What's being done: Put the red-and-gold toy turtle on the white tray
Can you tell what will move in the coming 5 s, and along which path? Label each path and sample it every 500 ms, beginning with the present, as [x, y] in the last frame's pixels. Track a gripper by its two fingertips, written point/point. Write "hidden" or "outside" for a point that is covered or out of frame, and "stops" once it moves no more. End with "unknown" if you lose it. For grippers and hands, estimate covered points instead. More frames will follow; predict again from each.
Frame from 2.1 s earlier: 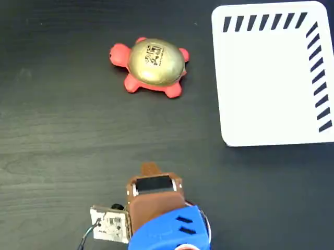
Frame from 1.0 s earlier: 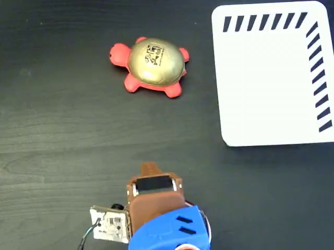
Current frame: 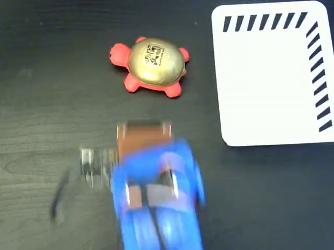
red-and-gold toy turtle: [151, 66] [151, 66] [151, 66] [151, 66] [151, 66] [151, 66] [150, 68] [149, 70] [148, 73] [148, 67] [147, 57]
brown robot gripper: [145, 133]/[146, 145] [143, 80]/[146, 107] [142, 44]/[148, 86] [153, 39]/[158, 89] [156, 38]/[160, 91] [156, 38]/[159, 91] [155, 39]/[159, 92] [153, 49]/[157, 93] [154, 56]/[157, 92] [154, 51]/[157, 87] [154, 39]/[157, 77]

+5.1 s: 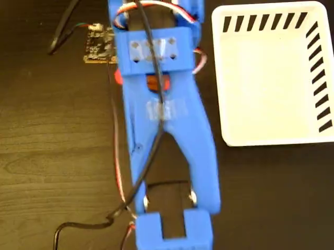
red-and-gold toy turtle: [147, 55] [229, 56] [274, 62] [275, 60] [276, 58] [277, 56] [270, 66] stops
brown robot gripper: [154, 37]/[157, 76] [239, 37]/[233, 75] [286, 44]/[274, 80] [287, 41]/[275, 77] [288, 39]/[276, 75] [289, 37]/[277, 74] [292, 26]/[276, 77] [286, 17]/[271, 66] [243, 12]/[235, 49] [133, 48]/[139, 75] [136, 107]/[140, 121]

